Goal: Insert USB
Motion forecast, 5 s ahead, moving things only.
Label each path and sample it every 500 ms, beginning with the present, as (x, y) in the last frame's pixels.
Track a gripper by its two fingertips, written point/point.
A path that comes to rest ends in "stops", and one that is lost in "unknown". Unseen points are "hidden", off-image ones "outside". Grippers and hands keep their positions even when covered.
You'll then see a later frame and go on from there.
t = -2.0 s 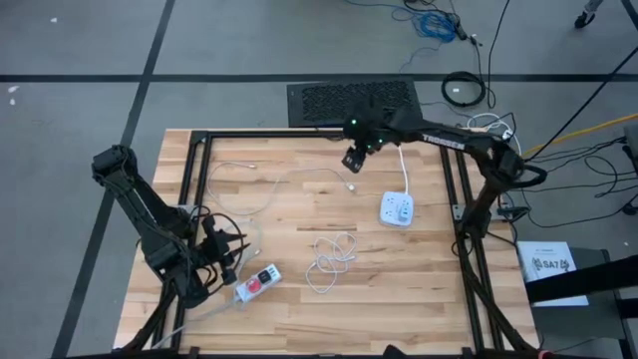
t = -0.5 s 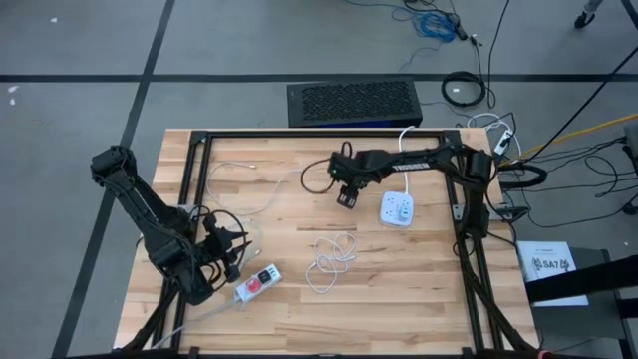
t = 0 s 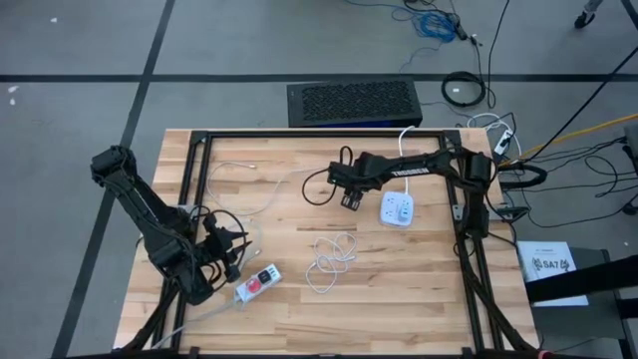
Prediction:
long white USB cable: (269, 188) (269, 188) (267, 189) (264, 189) (260, 190) (253, 191) (248, 192) (250, 201) (246, 215) (244, 221) (245, 221)
robot's left gripper: (249, 233)/(252, 241) (248, 233)/(252, 241) (248, 233)/(252, 241) (249, 229)/(253, 236) (250, 229)/(250, 229) (250, 232)/(250, 232) (277, 254)/(277, 254) (279, 252)/(279, 252) (290, 229)/(290, 237) (294, 221)/(293, 230) (301, 224)/(299, 233)
robot's right gripper: (353, 188)/(358, 177) (349, 186)/(355, 175) (348, 184)/(352, 176) (342, 184)/(342, 184) (319, 181)/(319, 181) (296, 182)/(296, 182) (289, 198)/(289, 198) (308, 215)/(308, 215) (297, 228)/(297, 228) stops

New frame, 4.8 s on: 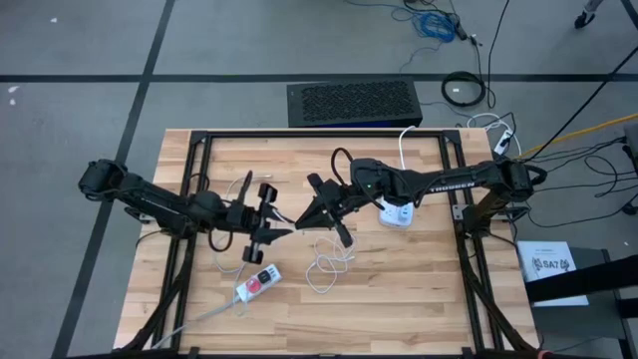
robot's left gripper: (294, 224)/(292, 232) (304, 222)/(304, 223) (303, 206)/(303, 206) (298, 195)/(298, 195) (298, 195)/(298, 195) (298, 194)/(298, 194) (294, 205)/(296, 211) (279, 201)/(282, 210) (279, 228)/(278, 239) (265, 234)/(265, 244) (267, 253)/(268, 263)
robot's right gripper: (296, 226)/(296, 226) (296, 225)/(296, 225) (306, 207)/(306, 205) (297, 203)/(300, 192) (288, 201)/(293, 192) (288, 200)/(288, 199) (284, 200)/(284, 200) (288, 195)/(288, 195) (296, 197)/(296, 197) (291, 229)/(291, 229) (273, 219)/(273, 219)

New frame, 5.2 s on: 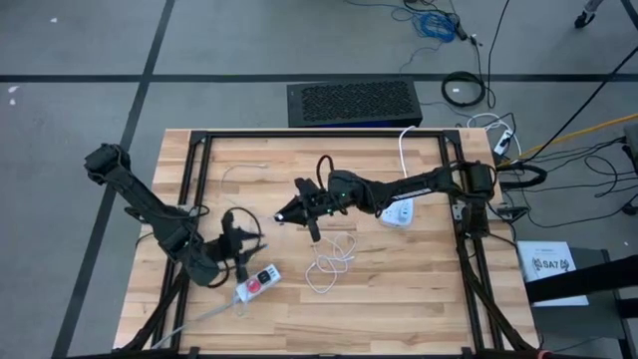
robot's left gripper: (266, 237)/(268, 246) (252, 205)/(257, 213) (245, 197)/(249, 206) (248, 202)/(252, 211) stops
robot's right gripper: (275, 218)/(275, 218) (278, 234)/(278, 234) (265, 258)/(265, 258) (256, 278)/(256, 278) (257, 277)/(257, 277) (259, 275)/(259, 275) (261, 273)/(261, 273) (262, 269)/(262, 269) stops

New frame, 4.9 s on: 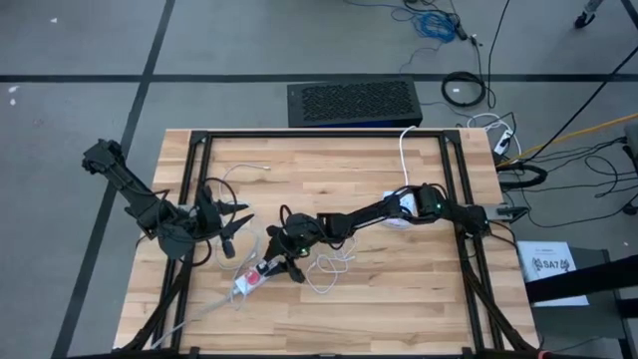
robot's right gripper: (265, 274)/(261, 265) (263, 271)/(260, 263) (262, 267)/(258, 255) (259, 266)/(255, 254) (257, 264)/(254, 255) (265, 251)/(263, 246) (292, 258)/(294, 250) (287, 255)/(291, 246) (288, 250)/(292, 245) (276, 225)/(276, 225) (297, 236)/(299, 233)

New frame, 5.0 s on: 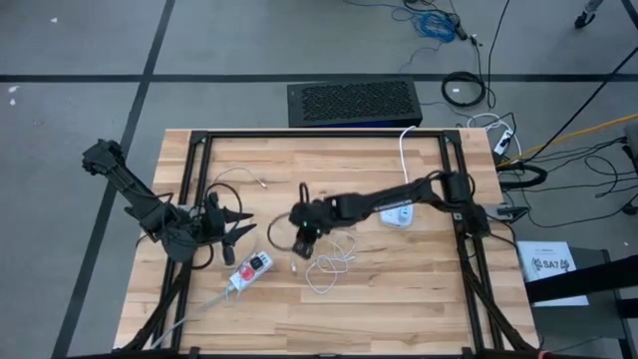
coiled white cable: (331, 261) (331, 261) (331, 261) (331, 261) (331, 261) (330, 260) (330, 253) (329, 245) stops
robot's left gripper: (254, 215)/(257, 225) (255, 218)/(257, 227) (255, 225)/(257, 235) (255, 228)/(257, 237) (255, 227)/(257, 237) (255, 227)/(257, 237) (255, 226)/(256, 236) (250, 235)/(250, 237) (237, 239)/(237, 239) stops
robot's right gripper: (297, 236)/(299, 233) (290, 258)/(296, 251) (291, 258)/(299, 253) (297, 252)/(303, 247) (305, 241)/(313, 235) (310, 250)/(317, 244) (309, 245)/(310, 245) (283, 242)/(283, 242) (269, 242)/(269, 242) (262, 253)/(262, 253) (252, 237)/(252, 237)

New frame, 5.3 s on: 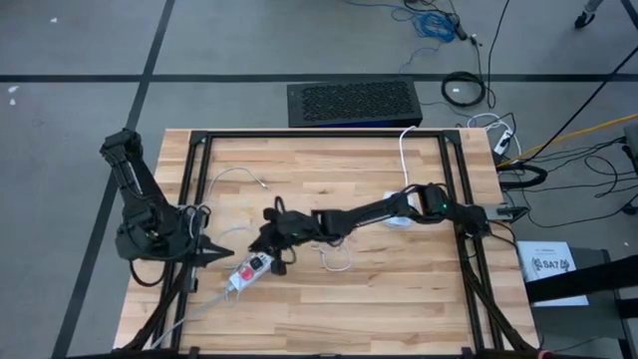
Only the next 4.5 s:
robot's left gripper: (236, 254)/(236, 254) (247, 248)/(247, 248) (264, 253)/(264, 259) (257, 245)/(257, 254) (257, 242)/(257, 251) (256, 240)/(256, 249) (258, 242)/(258, 252) (260, 241)/(260, 250) (259, 239)/(259, 239) (259, 239)/(259, 240)
robot's right gripper: (249, 248)/(249, 248) (253, 240)/(253, 240) (254, 235)/(254, 235) (255, 237)/(255, 237) (256, 244)/(256, 244) (258, 253)/(258, 253) (257, 249)/(257, 249) (257, 247)/(257, 247) (257, 244)/(257, 244) (264, 247)/(264, 237)

